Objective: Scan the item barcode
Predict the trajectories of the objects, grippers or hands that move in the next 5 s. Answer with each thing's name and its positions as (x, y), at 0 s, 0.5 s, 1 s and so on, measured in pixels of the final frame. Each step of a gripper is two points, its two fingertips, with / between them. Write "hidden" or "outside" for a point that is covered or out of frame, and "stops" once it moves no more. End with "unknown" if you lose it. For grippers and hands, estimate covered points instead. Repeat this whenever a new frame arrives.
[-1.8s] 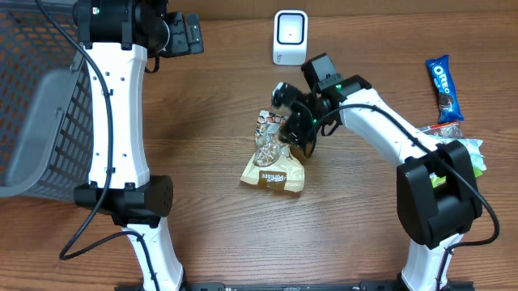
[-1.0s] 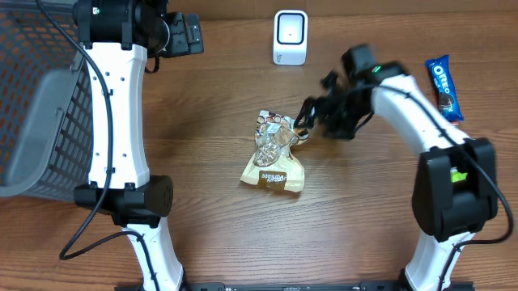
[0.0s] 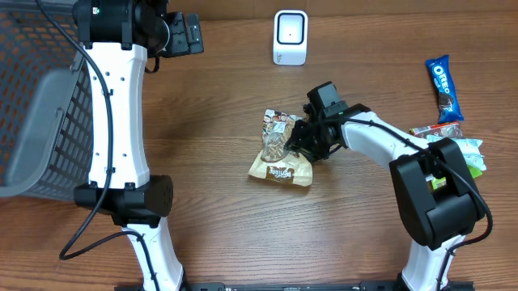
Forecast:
beige and brown snack pouch: (281, 150) (323, 83) (322, 58) (321, 33) (312, 32) (315, 22) (316, 23) (320, 26) (321, 32) (320, 35) (334, 27)
robot's right gripper: (288, 148)/(294, 150) (332, 70)/(332, 70) (348, 1)/(348, 1) (325, 23)/(325, 23) (315, 30)/(315, 30) (317, 16)/(317, 16) (317, 22)/(317, 22) (323, 22)/(323, 22) (322, 29)/(322, 29) (320, 32)/(320, 32) (332, 2)/(332, 2)

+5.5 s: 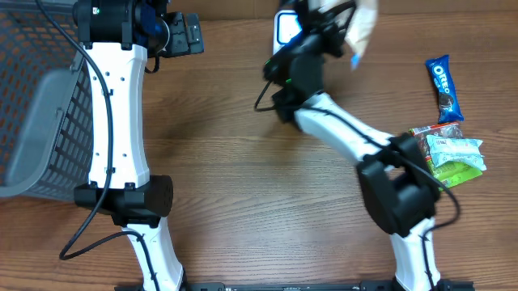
beige and brown snack pouch: (348, 20) (350, 29) (356, 40) (474, 69) (480, 85) (487, 102) (492, 115) stops
robot's right gripper: (363, 4)/(363, 4) outside (353, 44)/(354, 43) (499, 58)/(499, 58) (476, 100)/(494, 119) (447, 65)/(472, 80) (423, 119)/(469, 125) (431, 131)/(481, 137) (436, 131)/(488, 139) (444, 126)/(499, 134) (415, 139)/(463, 139)

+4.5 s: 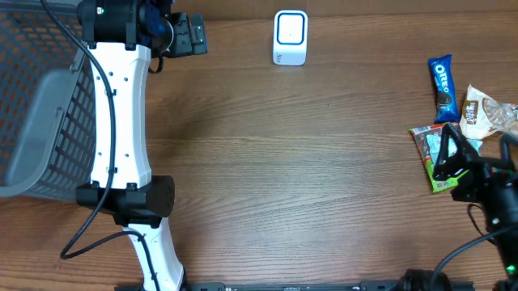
robot's left gripper: (154, 50)/(199, 41) (154, 50)/(200, 41) (154, 50)/(199, 41) (154, 50)/(199, 41) (154, 50)/(199, 41) (154, 50)/(199, 41) (155, 40)/(204, 32) (100, 28)/(165, 18) (80, 86)/(145, 75) (105, 124)/(159, 115) (124, 153)/(173, 147)
robot's right gripper: (444, 126)/(499, 134) (415, 139)/(463, 139) (387, 159)/(429, 156) (386, 164)/(427, 161) stops

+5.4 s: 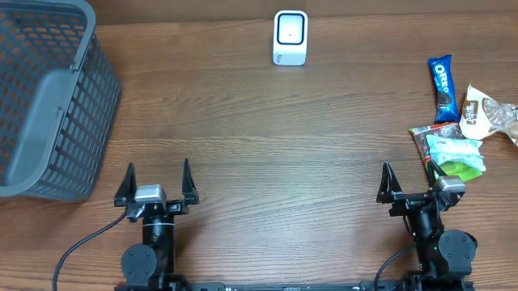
robot's left gripper: (135, 164)/(182, 160) (148, 171)/(191, 170) stops

